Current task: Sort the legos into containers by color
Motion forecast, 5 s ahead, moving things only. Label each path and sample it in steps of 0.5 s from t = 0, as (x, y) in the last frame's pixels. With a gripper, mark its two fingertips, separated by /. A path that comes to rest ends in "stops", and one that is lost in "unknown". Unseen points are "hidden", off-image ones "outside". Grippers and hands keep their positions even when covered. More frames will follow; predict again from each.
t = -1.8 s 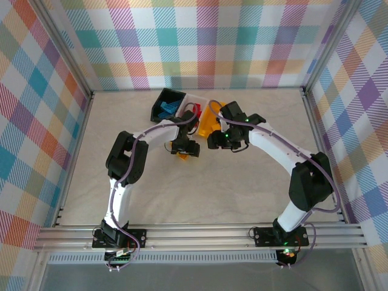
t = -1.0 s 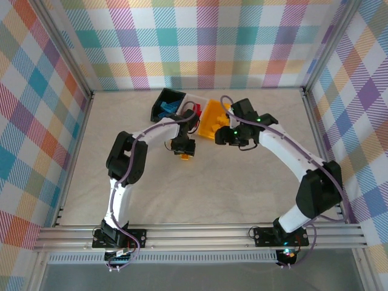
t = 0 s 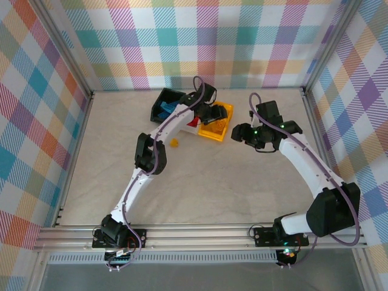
black bin with blue legos: (168, 107) (168, 107) (168, 107) (168, 107) (168, 107) (168, 107) (168, 107) (168, 107) (170, 106) (174, 104) (175, 102)
white bin with red legos: (191, 113) (191, 113) (191, 113) (191, 113) (191, 113) (191, 113) (191, 113) (191, 113) (193, 112) (196, 110) (198, 109)
robot's left gripper: (215, 121)/(225, 117) (200, 115)/(214, 112) (137, 145)/(154, 139) (132, 155)/(149, 147) (131, 159)/(148, 151) (131, 161)/(149, 153) (133, 161)/(150, 153) (150, 143)/(166, 139) (161, 132)/(177, 130) (170, 124)/(185, 123) (173, 130)/(188, 131)
robot's right gripper: (234, 136)/(244, 140) (216, 140)/(226, 142) (174, 144)/(186, 142) (169, 145)/(181, 142) (169, 148)/(179, 144) (172, 145)/(179, 142) (176, 143)/(182, 140) (209, 115)/(216, 114) (208, 117)/(219, 118) (211, 120)/(222, 121) (211, 125)/(222, 126)

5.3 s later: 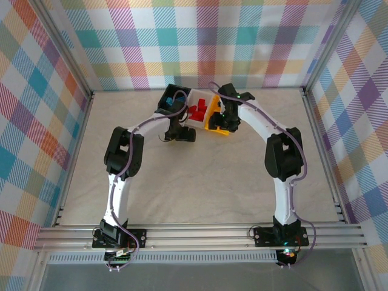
long yellow lego brick: hidden hidden hidden (175, 124) (168, 126) (168, 129) (204, 113) (223, 107) (225, 110) stops
black bin with blue legos: (174, 102) (175, 102) (175, 98) (176, 95) stops
robot's left gripper: (174, 139)/(190, 139) (170, 134)/(188, 135) (167, 126)/(182, 126) (164, 121)/(179, 121) (162, 125)/(172, 124) (165, 126)/(170, 126) (201, 111)/(206, 109) (215, 107)/(226, 102) (205, 105)/(220, 101) (128, 133)/(149, 126) (117, 144)/(138, 138)
robot's right gripper: (212, 129)/(223, 130) (212, 131)/(223, 132) (210, 127)/(221, 129) (207, 132)/(218, 134) (207, 137)/(218, 139) (209, 133)/(219, 135) (226, 129)/(237, 132) (235, 139)/(247, 142) (241, 131)/(253, 136) (258, 137)/(273, 138) (250, 149)/(266, 147)

